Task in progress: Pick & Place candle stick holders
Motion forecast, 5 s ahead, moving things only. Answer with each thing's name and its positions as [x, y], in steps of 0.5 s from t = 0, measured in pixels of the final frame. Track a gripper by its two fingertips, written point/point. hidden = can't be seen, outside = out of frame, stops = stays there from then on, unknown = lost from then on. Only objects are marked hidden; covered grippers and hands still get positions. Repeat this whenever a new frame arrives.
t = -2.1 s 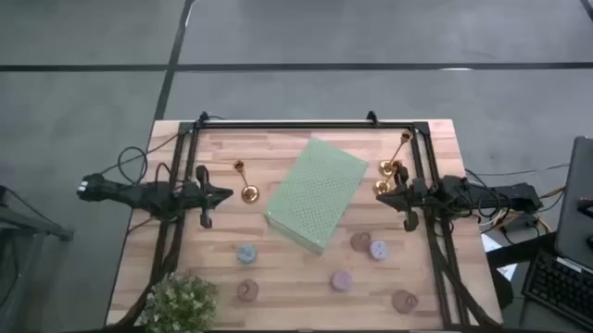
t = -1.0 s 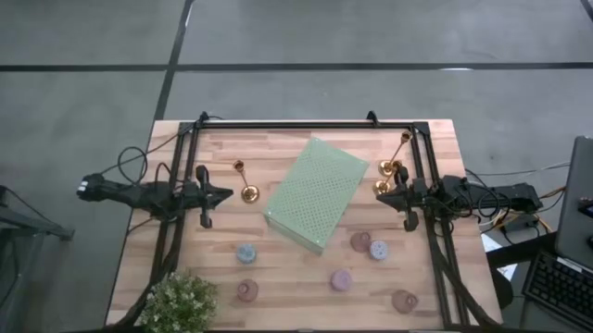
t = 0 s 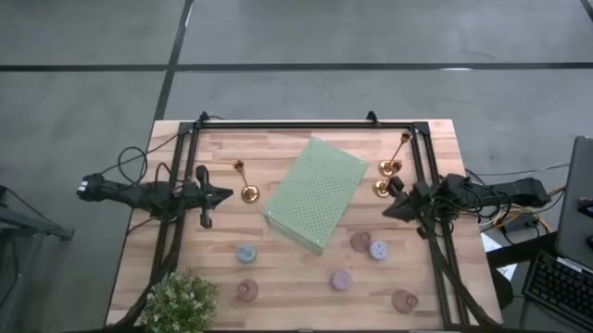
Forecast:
pink glass candle holder: [360, 241] [360, 241] [360, 241] [360, 241] [360, 241] [360, 241] [359, 241] [361, 239] [356, 227] [344, 204] [323, 163]
robot's right gripper: [382, 216]/[382, 216] [381, 237]/[377, 231] [375, 259]/[369, 248] [368, 255]/[366, 246] [367, 248]/[366, 240] [365, 244]/[364, 239] [365, 241]/[365, 240] [367, 240]/[367, 239] [367, 235]/[367, 234] [351, 199]/[351, 198] [328, 157]/[328, 156]

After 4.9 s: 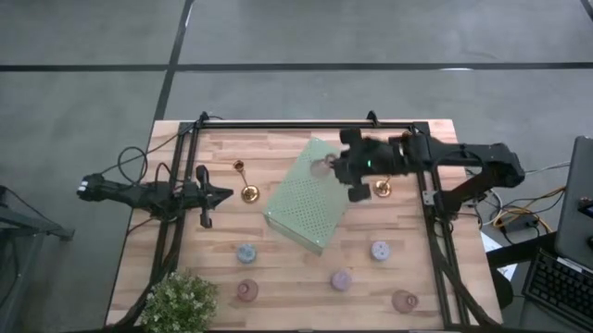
pink glass candle holder: [323, 166] [321, 151] stops
robot's right gripper: [330, 165]/[330, 164] [326, 152]/[326, 151] [316, 146]/[315, 145] [320, 145]/[319, 144] [320, 149]/[319, 145] [318, 148]/[317, 139] [326, 159]/[324, 146] [337, 196]/[332, 182] [358, 235]/[352, 220] [380, 255]/[375, 237] [385, 257]/[381, 234]

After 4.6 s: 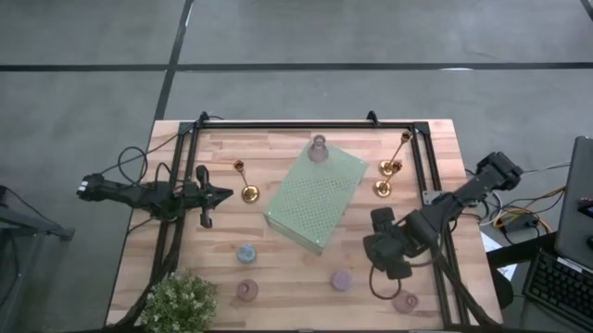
lavender patterned candle holder: hidden hidden hidden hidden hidden hidden hidden hidden hidden [357, 236] [332, 197]
robot's right gripper: [381, 257]/[376, 237] [384, 259]/[380, 236] [382, 266]/[378, 243] [381, 265]/[378, 244] [382, 263]/[380, 244] [380, 264]/[378, 245] [380, 263]/[377, 245] [378, 265]/[375, 247] [378, 267]/[374, 247] [358, 245]/[353, 223] [330, 207]/[332, 187]

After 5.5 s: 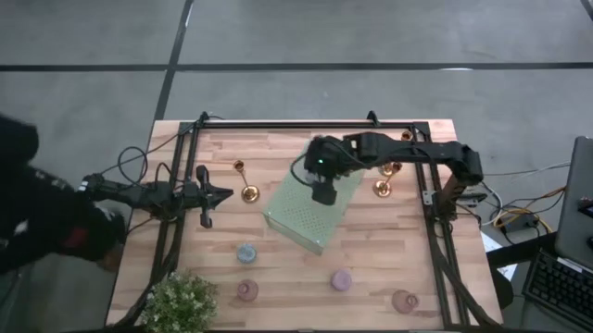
robot's right gripper: [312, 186]/[316, 168] [304, 186]/[309, 169] [301, 188]/[305, 171] [301, 188]/[305, 170] [302, 187]/[307, 167] [315, 191]/[319, 173] [316, 191]/[317, 183] [312, 188]/[312, 188] [308, 188]/[308, 188] [320, 190]/[320, 190] [338, 205]/[338, 205]

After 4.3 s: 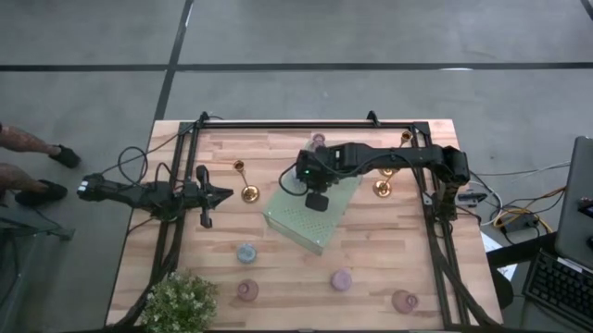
robot's right gripper: [311, 185]/[311, 184] [328, 199]/[328, 199] [360, 202]/[360, 202] [373, 211]/[373, 211] [385, 235]/[385, 235] [388, 249]/[388, 249] [384, 222]/[384, 222] [388, 197]/[388, 197] [387, 189]/[391, 186] [388, 181]/[396, 175] [389, 177]/[395, 173]

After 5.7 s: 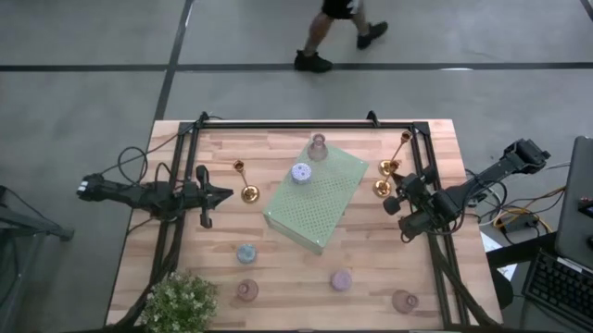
gold candlestick holder: [386, 180] [387, 180] [387, 180] [387, 180] [387, 180] [387, 180] [387, 179] [382, 172] [365, 178] [329, 204] [303, 207]
robot's right gripper: [391, 174]/[392, 174] [388, 179]/[388, 179] [385, 192]/[388, 190] [381, 185]/[391, 178] [384, 176]/[395, 170] [386, 174]/[388, 173] [385, 172]/[385, 172] [379, 166]/[379, 166] [369, 168]/[369, 168] [326, 206]/[326, 205] [298, 205]/[298, 205]

